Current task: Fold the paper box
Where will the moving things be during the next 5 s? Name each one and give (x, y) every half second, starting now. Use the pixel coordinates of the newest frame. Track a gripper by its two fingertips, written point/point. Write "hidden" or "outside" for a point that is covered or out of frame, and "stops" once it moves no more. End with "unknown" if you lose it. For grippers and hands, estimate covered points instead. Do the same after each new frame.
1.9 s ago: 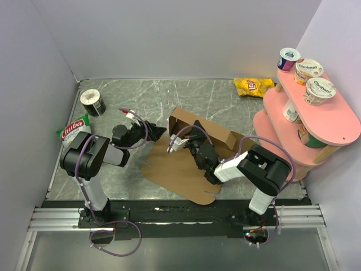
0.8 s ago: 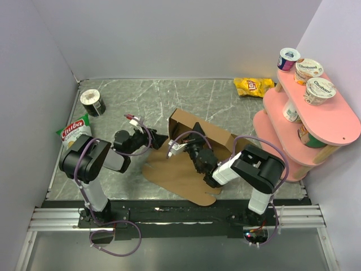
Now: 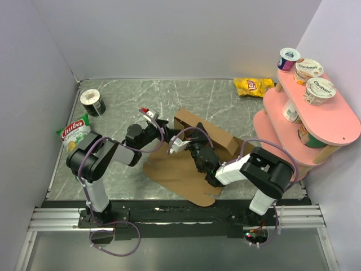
robot's left gripper: (168, 121)/(180, 129) (176, 121)/(185, 127) (182, 121)/(186, 123) (183, 120)/(187, 122) (176, 119)/(188, 123) (188, 115)/(195, 123) (189, 115)/(193, 119) (185, 117)/(190, 119) (178, 121)/(182, 123) (169, 123)/(174, 125) (165, 125)/(169, 126)
robot's right gripper: (198, 123)/(198, 123) (201, 123)/(201, 123) (202, 123)/(202, 123) (204, 124)/(204, 124) (203, 125)/(203, 125) (204, 124)/(204, 124) (204, 124)/(204, 124) (201, 125)/(201, 125) (188, 141)/(197, 132) (187, 148)/(202, 135) (178, 125)/(197, 120)

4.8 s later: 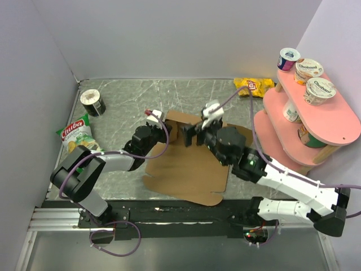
robot's left gripper: (167, 125)/(171, 126) (164, 126)/(168, 127) (163, 127)/(167, 128) (164, 127)/(168, 128) (164, 127)/(168, 128) (163, 126)/(170, 128) (159, 130)/(171, 135) (164, 126)/(174, 130) (168, 124)/(172, 126) (169, 122)/(170, 122) (168, 122)/(168, 122)
robot's right gripper: (181, 126)/(200, 117) (174, 135)/(188, 138) (183, 120)/(191, 129) (185, 119)/(192, 128) (189, 114)/(193, 121) (191, 117)/(192, 118) (192, 118)/(192, 118) stops

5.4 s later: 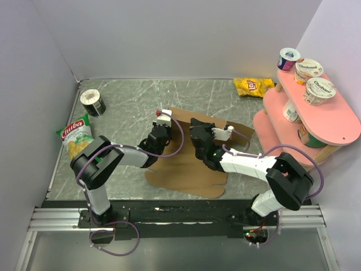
brown cardboard box: (193, 152) (192, 152) (192, 151) (192, 151) (191, 151) (185, 151) (177, 157) stops
robot's left gripper: (167, 122)/(167, 122) (164, 122)/(167, 123) (152, 125)/(168, 128) (155, 127)/(172, 131) (160, 120)/(172, 122) (163, 121)/(165, 121) (150, 126)/(153, 126) (145, 136)/(152, 137) (138, 134)/(154, 136) (148, 134)/(156, 135) (150, 132)/(154, 133)
robot's right gripper: (193, 120)/(193, 120) (192, 120)/(193, 121) (191, 119)/(196, 128) (190, 115)/(198, 128) (189, 130)/(201, 138) (208, 118)/(223, 125) (202, 130)/(215, 137) (201, 132)/(214, 139) (202, 130)/(215, 137) (201, 128)/(213, 136) (198, 128)/(210, 136)

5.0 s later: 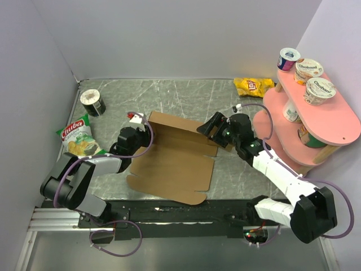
brown cardboard box: (175, 157) (179, 156) (180, 155) (180, 154) (179, 152) (180, 151) (180, 150) (180, 149) stops
robot's right gripper: (198, 128)/(210, 136) (199, 127)/(205, 133) (201, 124)/(203, 126) (200, 122)/(207, 130) (214, 138)/(225, 145) (214, 150)/(225, 157) (212, 143)/(220, 149) (210, 141)/(217, 144) (207, 138)/(209, 138) (201, 136)/(204, 136) (195, 140)/(209, 140)

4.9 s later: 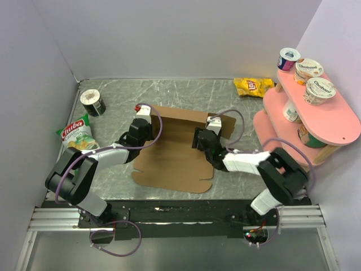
robot's right gripper: (195, 138)/(208, 139) (202, 145)/(218, 143) (211, 116)/(229, 112) (217, 122)/(231, 116) (218, 130)/(221, 129) (218, 126)/(223, 126) (216, 119)/(227, 121) (218, 124)/(231, 121) (226, 128)/(237, 123) (229, 131)/(236, 129) (229, 131)/(229, 131)

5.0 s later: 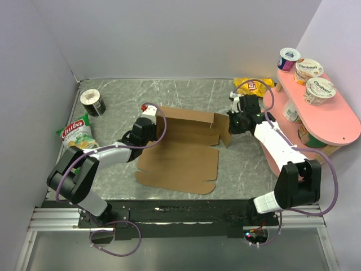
brown cardboard box: (182, 149) (182, 146) (181, 146) (184, 145) (187, 143) (188, 141) (180, 145) (173, 150) (173, 149) (176, 147) (179, 145)
robot's left gripper: (155, 129)/(155, 129) (153, 128)/(154, 129) (153, 128)/(153, 129) (155, 128)/(155, 129) (156, 129)/(156, 129) (156, 129)/(157, 129) (151, 127)/(152, 127) (146, 129)/(147, 129) (145, 130)/(145, 130) stops
robot's right gripper: (229, 131)/(229, 131) (224, 125)/(224, 125) (221, 126)/(221, 126) (218, 127)/(218, 127) (209, 127)/(209, 127) (204, 119)/(204, 119) (196, 120)/(206, 121) (215, 115)/(234, 112) (209, 141)/(225, 136) (195, 139)/(209, 129) (193, 134)/(207, 125)

